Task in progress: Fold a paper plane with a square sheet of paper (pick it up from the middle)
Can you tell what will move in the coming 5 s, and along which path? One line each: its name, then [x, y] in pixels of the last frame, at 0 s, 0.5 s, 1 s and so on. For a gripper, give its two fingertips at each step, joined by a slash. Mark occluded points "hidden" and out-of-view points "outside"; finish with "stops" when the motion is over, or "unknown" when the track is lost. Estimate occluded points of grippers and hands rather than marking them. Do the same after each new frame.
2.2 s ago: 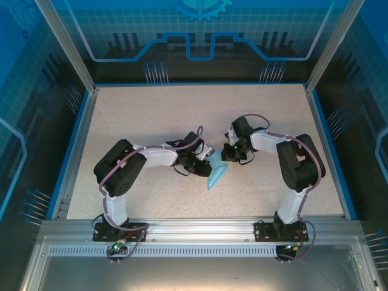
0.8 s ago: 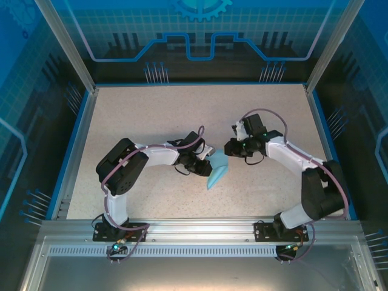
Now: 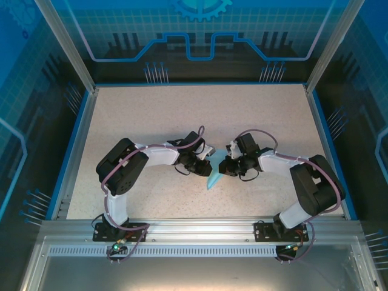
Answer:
robot's right gripper: [219, 172]/[220, 172] [220, 175]/[221, 175] [220, 170]/[222, 170] [222, 171]/[223, 172] [223, 166]/[225, 166] [225, 168]/[226, 168] [219, 176]/[219, 176] [216, 177]/[217, 177] [214, 178]/[216, 178] [213, 181]/[214, 182] [213, 181]/[215, 181]

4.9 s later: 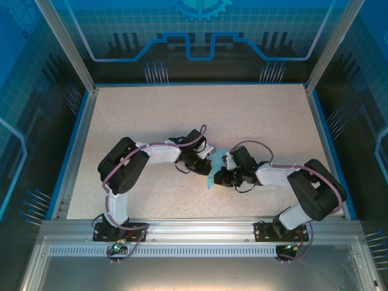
robot's right gripper: [214, 181]/[215, 182] [210, 184]/[211, 184] [209, 184]/[211, 184] [208, 186]/[209, 187] [206, 187]/[207, 187] [208, 181]/[210, 181] [211, 175]/[212, 175] [211, 179]/[212, 180] [214, 176]/[215, 176] [216, 172]/[218, 173] [219, 168]/[220, 168]

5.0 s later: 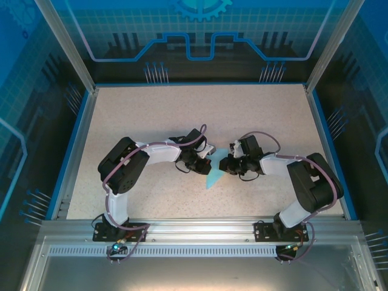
robot's left gripper: [208, 173]/[209, 173] [208, 173]/[208, 173] [208, 173]/[209, 173] [205, 164]/[210, 166] [210, 171]/[211, 171] [210, 174]/[210, 174] [209, 174]/[210, 174] [209, 174]/[210, 174] [206, 176]/[213, 178] [205, 184]/[214, 189] [207, 182]/[217, 187]
robot's right gripper: [218, 168]/[220, 169] [221, 168]/[222, 169] [223, 168]/[224, 168] [226, 163]/[229, 164] [225, 164]/[231, 166] [223, 167]/[229, 170] [220, 165]/[226, 168] [220, 167]/[223, 168] [218, 167]/[219, 167] [218, 171]/[219, 172] [218, 171]/[220, 172]

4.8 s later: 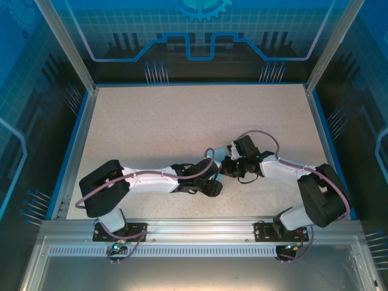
robot's left gripper: [208, 183]/[218, 188] [206, 180]/[215, 186] [206, 180]/[212, 184] [206, 181]/[210, 183] [207, 182]/[209, 182] [206, 183]/[207, 183] [205, 181]/[205, 181] stops
robot's right gripper: [218, 171]/[220, 172] [218, 171]/[220, 172] [217, 170]/[220, 171] [218, 168]/[220, 169] [217, 167]/[220, 168] [220, 161]/[227, 162] [218, 172]/[221, 172] [207, 172]/[209, 172] stops

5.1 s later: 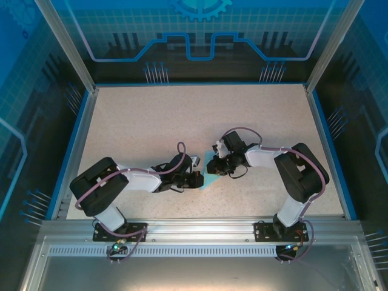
robot's left gripper: [202, 182]/[203, 182] [203, 182]/[204, 182] [202, 182]/[202, 182] [202, 182]/[202, 182] [202, 182]/[202, 182] [201, 182]/[202, 182] [200, 182]/[200, 182] [198, 183]/[200, 182] [197, 183]/[198, 183] [196, 183]/[196, 183] [191, 181]/[194, 180]

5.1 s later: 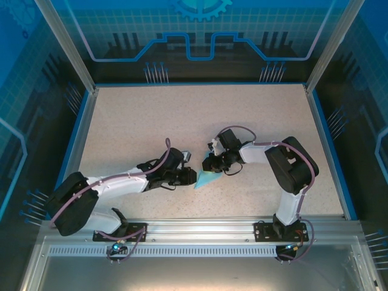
robot's left gripper: [193, 178]/[196, 178] [203, 180]/[206, 180] [201, 184]/[203, 184] [198, 183]/[201, 183] [197, 185]/[199, 185] [195, 185]/[196, 185] [191, 184]/[193, 184] [200, 186]/[203, 186] [196, 187]/[199, 187] [194, 183]/[198, 184] [198, 181]/[201, 181]

